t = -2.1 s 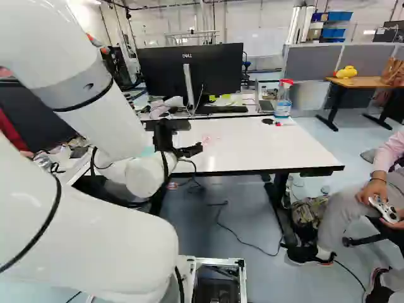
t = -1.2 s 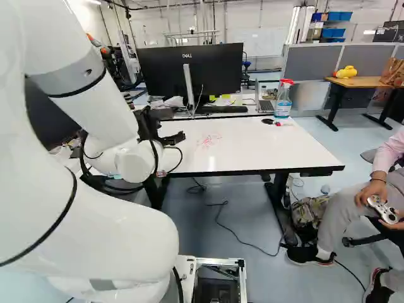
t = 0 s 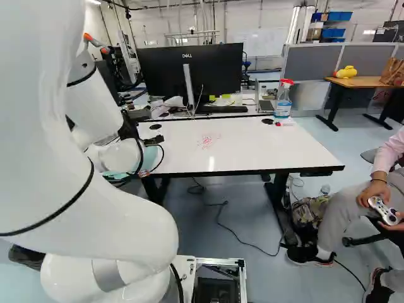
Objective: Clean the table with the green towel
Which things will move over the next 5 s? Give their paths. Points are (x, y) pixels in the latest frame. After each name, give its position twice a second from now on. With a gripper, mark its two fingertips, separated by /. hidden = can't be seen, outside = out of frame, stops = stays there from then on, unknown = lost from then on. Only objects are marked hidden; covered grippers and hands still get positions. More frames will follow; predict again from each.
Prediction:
green towel: (131, 159) (131, 159) (131, 159) (131, 159) (131, 158) (136, 157) (149, 149) (161, 142) (172, 139) (184, 136) (194, 134)
robot's right gripper: (132, 145)/(160, 139) (127, 154)/(154, 147) (126, 162)/(153, 154) (129, 161)/(151, 155) (138, 159)/(143, 158) (144, 153)/(147, 152) (153, 144)/(157, 144) (163, 136)/(166, 136) (174, 135)/(177, 135) (185, 132)/(188, 132) (195, 130)/(199, 130)

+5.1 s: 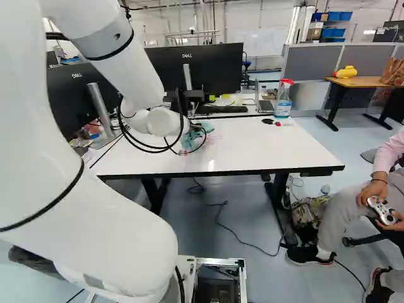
green towel: (196, 134) (197, 138) (198, 142) (198, 143) (198, 143) (201, 145) (207, 145) (213, 142) (217, 138) (218, 134) (216, 132)
robot's right gripper: (197, 129)/(201, 129) (199, 133)/(202, 133) (199, 139)/(202, 140) (199, 142)/(203, 142) (199, 145)/(202, 145) (202, 146)/(205, 146) (211, 146)/(214, 147) (218, 142)/(221, 143) (222, 138)/(225, 138) (224, 133)/(226, 133) (220, 130)/(223, 130)

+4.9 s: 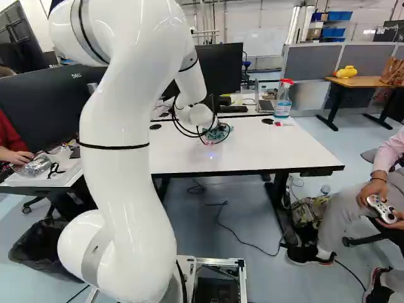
green towel: (217, 132) (212, 133) (207, 136) (203, 139) (199, 143) (198, 145) (204, 145) (208, 141) (211, 137) (213, 133) (208, 131)
robot's right gripper: (221, 130)/(224, 130) (214, 131)/(217, 132) (209, 135)/(212, 135) (203, 140)/(206, 140) (197, 145)/(200, 145) (200, 148)/(203, 148) (207, 144)/(210, 144) (214, 139)/(217, 140) (220, 135)/(223, 135) (218, 131)/(220, 131) (211, 129)/(214, 129)

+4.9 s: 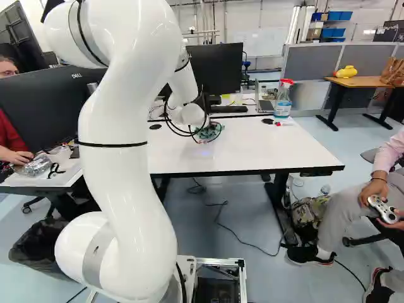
green towel: (210, 131) (204, 133) (199, 136) (197, 139) (195, 142) (192, 144) (186, 143) (181, 146) (180, 147) (184, 141) (190, 134)
robot's right gripper: (213, 129)/(215, 129) (206, 131)/(208, 131) (200, 135)/(203, 135) (197, 139)/(200, 139) (196, 144)/(199, 144) (196, 145)/(199, 145) (187, 141)/(190, 141) (182, 145)/(185, 145) (182, 145)/(185, 145) (184, 137)/(187, 137) (191, 129)/(194, 129)

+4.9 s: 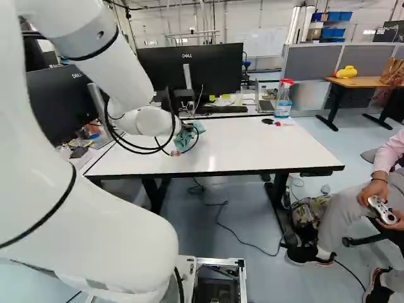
green towel: (188, 134) (197, 132) (202, 136) (204, 140) (205, 142) (206, 142) (208, 141) (209, 140) (212, 138) (214, 134) (212, 131)
robot's right gripper: (189, 130)/(193, 130) (198, 127)/(201, 127) (205, 132)/(208, 132) (208, 139)/(211, 139) (209, 145)/(212, 145) (209, 145)/(212, 145) (209, 145)/(212, 146) (215, 143)/(218, 144) (218, 139)/(221, 139) (220, 134)/(223, 135) (219, 131)/(221, 131)

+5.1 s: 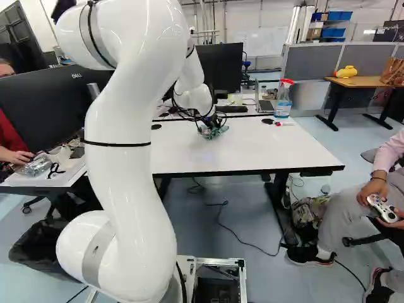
green towel: (212, 131) (206, 131) (198, 133) (194, 137) (192, 140) (195, 142) (201, 140) (206, 137) (211, 133) (212, 131) (207, 132)
robot's right gripper: (217, 131)/(220, 131) (209, 131)/(212, 131) (201, 133)/(204, 133) (196, 137)/(199, 137) (195, 142)/(198, 142) (200, 144)/(203, 144) (208, 142)/(211, 142) (216, 138)/(219, 138) (221, 134)/(224, 134) (218, 130)/(221, 131) (210, 132)/(213, 132)

